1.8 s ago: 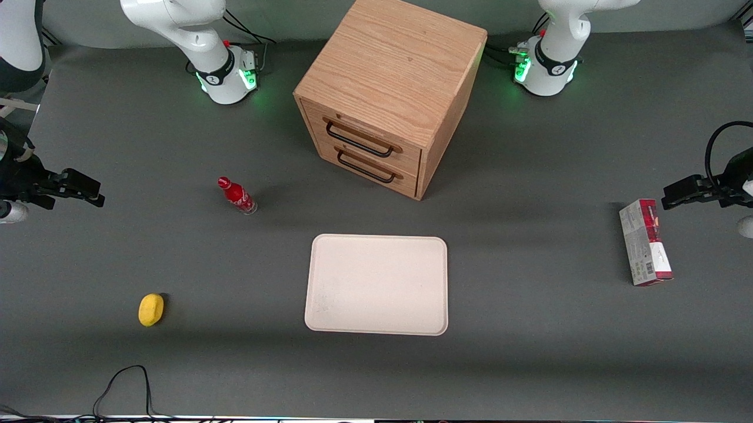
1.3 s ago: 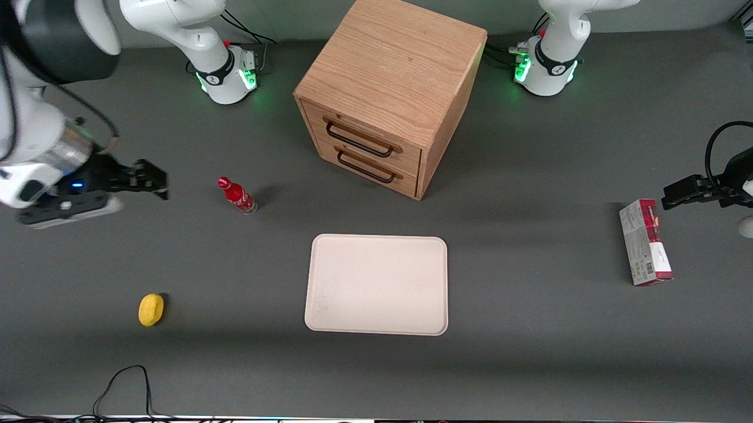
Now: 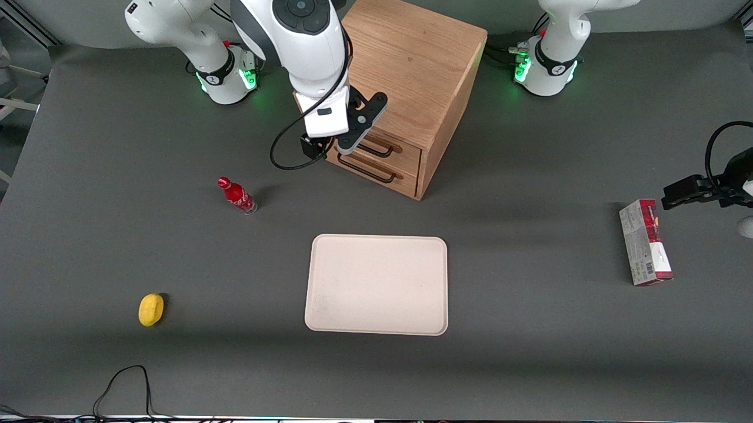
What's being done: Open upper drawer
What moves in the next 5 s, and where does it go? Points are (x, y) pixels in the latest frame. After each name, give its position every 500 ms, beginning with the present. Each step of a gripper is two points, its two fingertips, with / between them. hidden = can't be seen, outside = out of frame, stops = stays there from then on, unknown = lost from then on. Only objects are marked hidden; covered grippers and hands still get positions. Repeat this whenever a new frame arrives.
upper wooden drawer with black handle: (384, 100) (384, 100) (384, 100) (384, 100) (384, 100) (384, 100) (384, 100) (381, 104) (372, 119) (364, 134) (356, 146)
left gripper: (355, 127)/(349, 121) (354, 125)/(349, 118) (357, 130)/(351, 122) (358, 140)/(354, 131) (359, 142)/(356, 134) (359, 142)/(357, 135) (359, 143)/(357, 136) (356, 148)/(355, 141) (346, 167)/(345, 160) (336, 185)/(335, 178) (327, 200)/(326, 193)

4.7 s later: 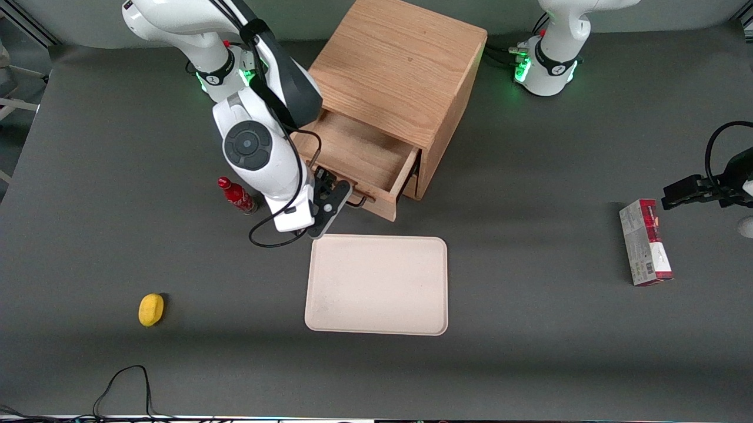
upper wooden drawer with black handle: (360, 140) (354, 150) (347, 161) (341, 171) (337, 177) stops
left gripper: (332, 193)/(331, 186) (325, 205)/(323, 198) (317, 217)/(316, 210) (310, 228)/(309, 221) (304, 236)/(303, 229) (296, 235)/(292, 227) (281, 223)/(270, 211) (214, 221)/(206, 200) (155, 217)/(151, 199) (127, 210)/(122, 192) (99, 203)/(94, 185)

